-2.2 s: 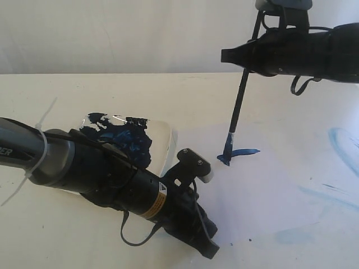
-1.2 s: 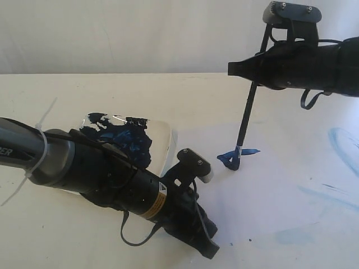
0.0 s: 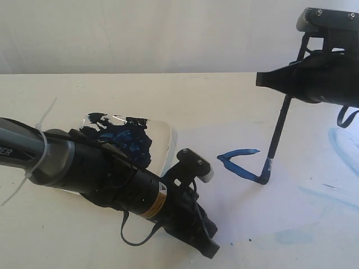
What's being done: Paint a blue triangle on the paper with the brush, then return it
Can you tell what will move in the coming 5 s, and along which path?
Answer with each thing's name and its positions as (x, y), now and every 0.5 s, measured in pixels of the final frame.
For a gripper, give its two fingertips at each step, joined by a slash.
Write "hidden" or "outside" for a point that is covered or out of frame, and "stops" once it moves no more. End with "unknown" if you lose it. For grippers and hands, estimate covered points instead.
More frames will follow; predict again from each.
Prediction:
black paintbrush: (285, 109) (294, 101) (307, 84) (294, 69) (280, 77) (311, 96) (312, 99) (315, 82) (308, 96) (303, 106) (302, 107)
robot's right gripper: (278, 80)/(283, 80) (288, 71)/(293, 71) (307, 31)/(312, 31) (285, 19)/(290, 20) (299, 40)/(303, 41) (316, 67)/(320, 69) (318, 71)/(322, 73) (333, 34)/(338, 36) (310, 66)/(314, 68) (305, 78)/(309, 80) (307, 75)/(311, 76)

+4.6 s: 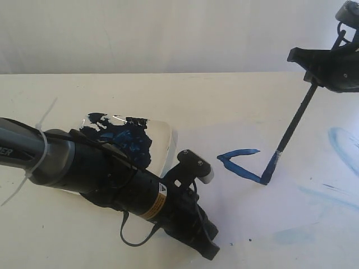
black paintbrush: (303, 108) (302, 107) (302, 103) (304, 100) (306, 95) (307, 91) (302, 89) (298, 89) (300, 89) (302, 87) (314, 76)
robot's right gripper: (305, 77)/(310, 78) (306, 77)/(310, 79) (309, 72)/(314, 73) (313, 70)/(317, 72) (317, 65)/(321, 67) (320, 62)/(324, 64) (312, 62)/(316, 64) (308, 61)/(312, 63) (309, 59)/(313, 61) (310, 55)/(315, 57) (317, 36)/(321, 38)

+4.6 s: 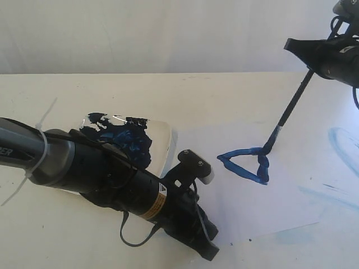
black paintbrush: (303, 86) (316, 74) (329, 61) (345, 57) (326, 62) (270, 60) (224, 72) (182, 87) (169, 119) (167, 128) (164, 137)
robot's left gripper: (248, 256)/(250, 258) (248, 256)/(250, 258) (262, 210)/(264, 212) (150, 43)/(151, 43) outside outside outside outside outside stops
robot's right gripper: (311, 54)/(315, 56) (319, 29)/(323, 31) outside outside outside outside (252, 29)/(255, 34) (205, 58)/(207, 61) (198, 99)/(200, 103) (192, 114)/(194, 118) (191, 119)/(193, 123)

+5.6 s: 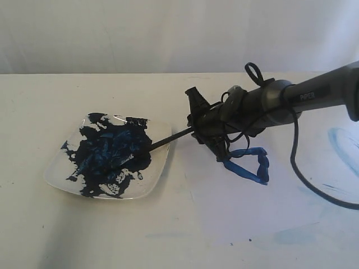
robot's right gripper: (190, 125)/(194, 133) (190, 98)/(204, 122) (223, 81)/(232, 85) (313, 15)/(313, 15) outside outside outside outside outside outside outside

